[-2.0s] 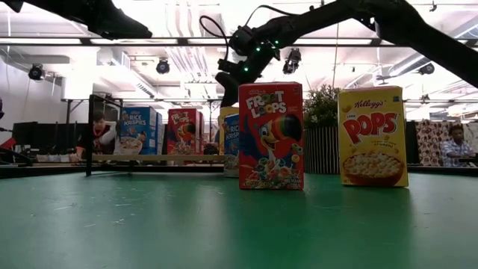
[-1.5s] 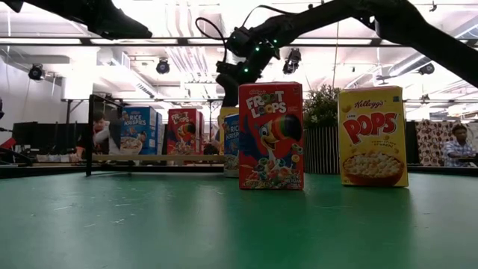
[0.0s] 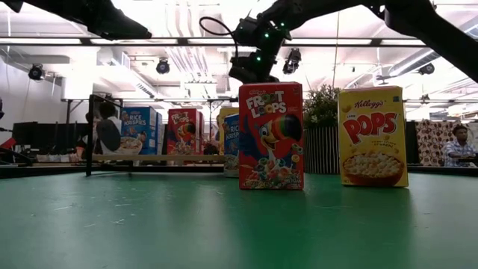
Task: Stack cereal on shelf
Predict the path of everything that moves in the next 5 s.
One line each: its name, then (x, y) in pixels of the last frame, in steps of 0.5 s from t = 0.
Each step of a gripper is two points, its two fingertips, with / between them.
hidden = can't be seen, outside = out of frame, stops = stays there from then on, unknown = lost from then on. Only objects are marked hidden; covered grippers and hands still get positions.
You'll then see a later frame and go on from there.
robot's right gripper: (241, 102)/(241, 102) (243, 105)/(243, 105) (243, 106)/(243, 106) (242, 104)/(242, 104) (223, 69)/(223, 69) (216, 66)/(218, 69) (221, 96)/(237, 102) (224, 107)/(240, 108) (226, 118)/(241, 118) (223, 125)/(239, 126) (223, 124)/(238, 125)

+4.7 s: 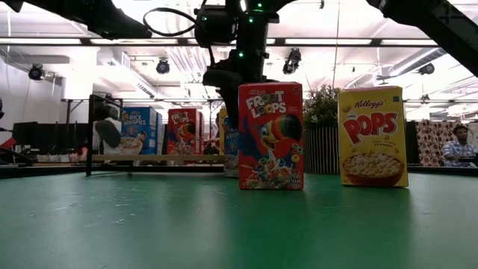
blue Rice Krispies box: (243, 146) (243, 146) (240, 139) (200, 119) (190, 114) (204, 122) (210, 126) stops
robot's left gripper: (150, 35)/(146, 31) (150, 35)/(146, 31) (150, 35)/(146, 31) (151, 34)/(147, 29) (151, 34)/(147, 30) (151, 34)/(147, 30) (154, 40)/(150, 35) (169, 43)/(167, 38) (184, 41)/(182, 36) (182, 52)/(181, 47) (183, 75)/(175, 74)
robot's right gripper: (223, 124)/(238, 125) (224, 124)/(237, 125) (225, 115)/(234, 117) (181, 77)/(189, 80) (181, 88)/(190, 90) (182, 91)/(193, 93) (188, 55)/(197, 58) (194, 56)/(198, 60) (200, 31)/(205, 34) (226, 12)/(228, 16) (234, 29)/(237, 31)

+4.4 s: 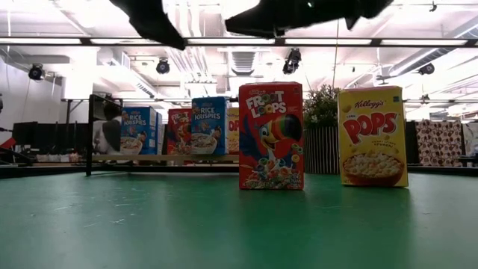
robot's left gripper: (183, 48)/(182, 43) (182, 71)/(175, 70) (188, 80)/(181, 78) (214, 76)/(209, 72) (216, 99)/(213, 97) stops
robot's right gripper: (222, 7)/(224, 12) (232, 25)/(235, 28) (235, 31)/(238, 33) (235, 33)/(238, 35) stops

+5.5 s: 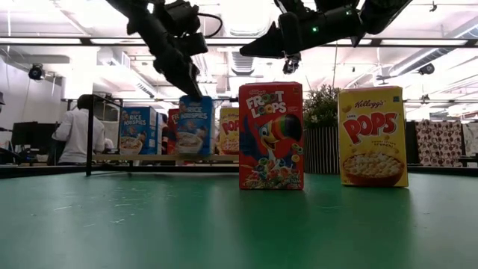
blue Rice Krispies box: (195, 126) (163, 125) (137, 125) (133, 126) (132, 126) (130, 126) stops
robot's left gripper: (202, 100)/(199, 99) (169, 96)/(165, 96) (148, 104)/(145, 105) (144, 105)/(140, 107) (143, 105)/(139, 106) (142, 105)/(136, 107) (149, 91)/(145, 92) (139, 95)/(136, 95) (130, 102)/(129, 102) (136, 108)/(136, 108) (137, 108)/(136, 108)

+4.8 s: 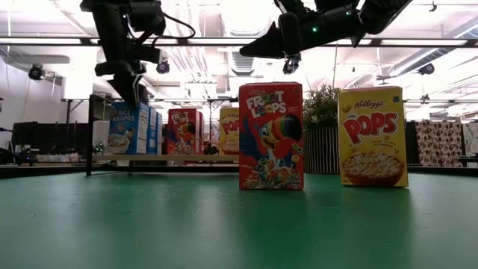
robot's left gripper: (136, 108)/(135, 108) (142, 106)/(141, 107) (171, 38)/(171, 37) (157, 19)/(157, 17) (137, 60)/(138, 60) (131, 52)/(132, 52) (124, 44)/(125, 43) stops
robot's right gripper: (236, 38)/(239, 39) (236, 38)/(239, 39) (236, 36)/(239, 41) (228, 12)/(231, 29) (199, 15)/(203, 30) (139, 51)/(139, 51) (127, 82)/(127, 82) (135, 91)/(135, 91) (135, 94)/(136, 94) stops

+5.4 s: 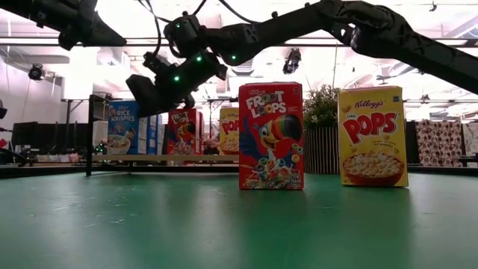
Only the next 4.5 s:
red Froot Loops box: (271, 136) (271, 136) (271, 136) (271, 136) (270, 135) (269, 132) (253, 126) (217, 114) (190, 109) (187, 117)
robot's left gripper: (125, 45)/(126, 44) (125, 45)/(126, 44) (131, 38)/(131, 37) (158, 18)/(157, 16) stops
robot's right gripper: (136, 101)/(136, 101) (144, 87)/(144, 87) (217, 46)/(219, 51) (237, 39)/(241, 58) (256, 84)/(259, 94) (255, 96)/(256, 102) (241, 78)/(243, 85) (193, 65)/(197, 68) (184, 78)/(189, 81) (182, 88)/(187, 89)

